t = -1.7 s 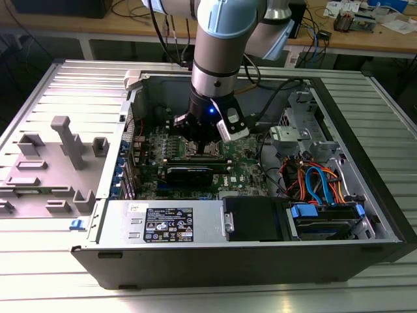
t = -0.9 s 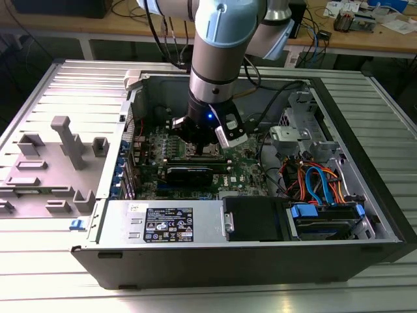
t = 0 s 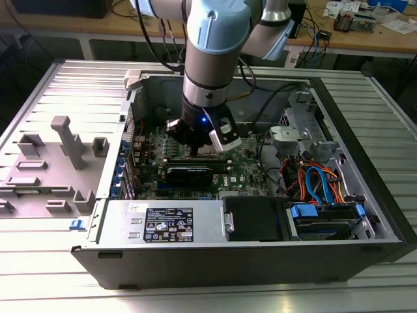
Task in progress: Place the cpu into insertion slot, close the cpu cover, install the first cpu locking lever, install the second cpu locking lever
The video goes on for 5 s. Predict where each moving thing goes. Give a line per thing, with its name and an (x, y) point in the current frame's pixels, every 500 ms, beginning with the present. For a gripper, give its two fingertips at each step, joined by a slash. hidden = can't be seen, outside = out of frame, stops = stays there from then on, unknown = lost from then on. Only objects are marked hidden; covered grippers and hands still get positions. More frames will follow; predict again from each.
gripper: (195, 152)/(195, 152) (191, 154)/(191, 154) (190, 155)/(189, 156) (190, 156)/(190, 156) (190, 156)/(190, 156) (190, 157)/(190, 157) (190, 157)/(190, 157) (187, 157)/(187, 157) stops

